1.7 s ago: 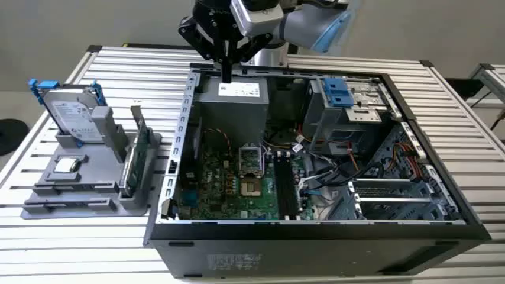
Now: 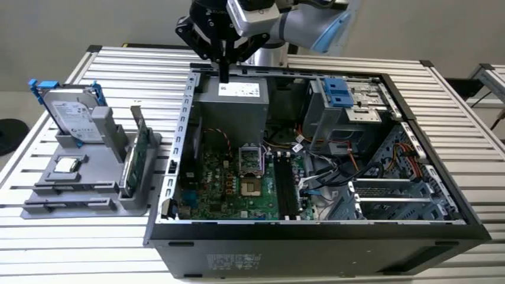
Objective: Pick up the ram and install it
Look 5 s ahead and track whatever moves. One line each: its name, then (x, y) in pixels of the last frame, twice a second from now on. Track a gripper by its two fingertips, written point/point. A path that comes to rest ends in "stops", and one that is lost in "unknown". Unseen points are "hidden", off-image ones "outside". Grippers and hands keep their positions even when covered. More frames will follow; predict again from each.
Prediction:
gripper: (225, 80)/(225, 80) (221, 80)/(221, 80) (217, 80)/(217, 80) (213, 80)/(213, 80) (209, 80)/(209, 80) (206, 80)/(206, 80) (203, 80)/(203, 80) (200, 79)/(200, 79) (197, 79)/(197, 79) (192, 79)/(192, 79) (188, 79)/(188, 79)

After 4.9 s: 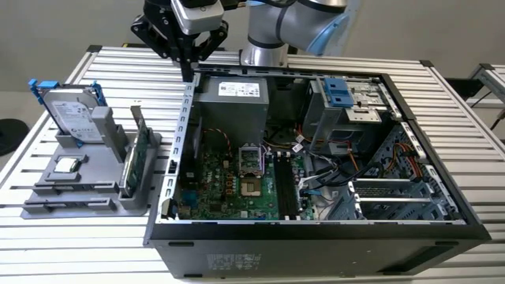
gripper: (189, 79)/(189, 79) (184, 79)/(184, 79) (178, 79)/(178, 79) (170, 79)/(170, 79) (163, 79)/(163, 79) (156, 79)/(156, 79) (149, 78)/(149, 78) (143, 78)/(143, 78) (136, 78)/(136, 78) (129, 78)/(129, 78) (122, 78)/(122, 78)

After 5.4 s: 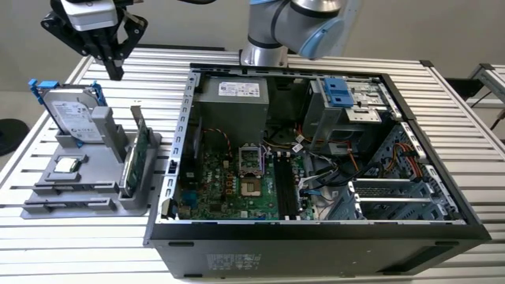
gripper: (117, 78)/(117, 78) (113, 78)/(113, 78) (111, 78)/(111, 78) (111, 78)/(111, 78) (104, 78)/(104, 78) (97, 77)/(97, 77) (92, 77)/(92, 77) (86, 77)/(86, 77) (81, 77)/(81, 77) (74, 77)/(74, 77) (66, 77)/(66, 77)

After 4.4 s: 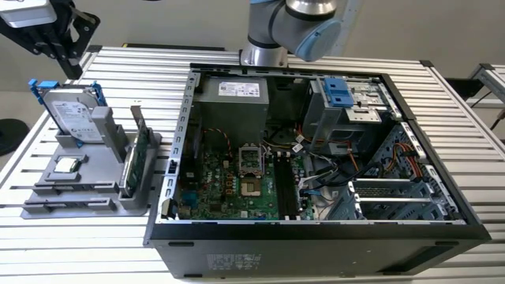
gripper: (75, 77)/(75, 77) (68, 77)/(68, 77) (61, 77)/(61, 77) (56, 77)/(56, 77) (51, 77)/(51, 77) (50, 77)/(50, 77) (50, 77)/(50, 77) (48, 79)/(48, 79) (46, 82)/(46, 82) (45, 84)/(45, 84) (43, 86)/(43, 86)

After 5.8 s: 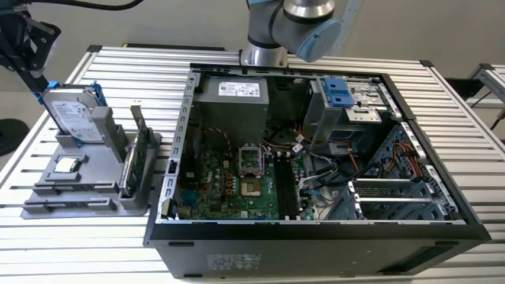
gripper: (41, 90)/(41, 90) (39, 92)/(39, 92) (38, 94)/(38, 94) (36, 97)/(36, 97) (34, 99)/(34, 99) (32, 102)/(32, 102) (31, 104)/(31, 104) (29, 106)/(29, 106) (28, 108)/(28, 108) (26, 110)/(26, 110) (25, 111)/(25, 111)

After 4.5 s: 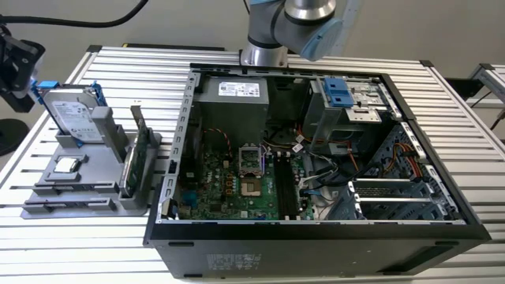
gripper: (26, 110)/(26, 110) (25, 111)/(25, 111) (24, 113)/(24, 113) (23, 114)/(23, 114) (23, 115)/(23, 115) (22, 116)/(22, 116) (21, 118)/(21, 118) (20, 119)/(20, 119) stops

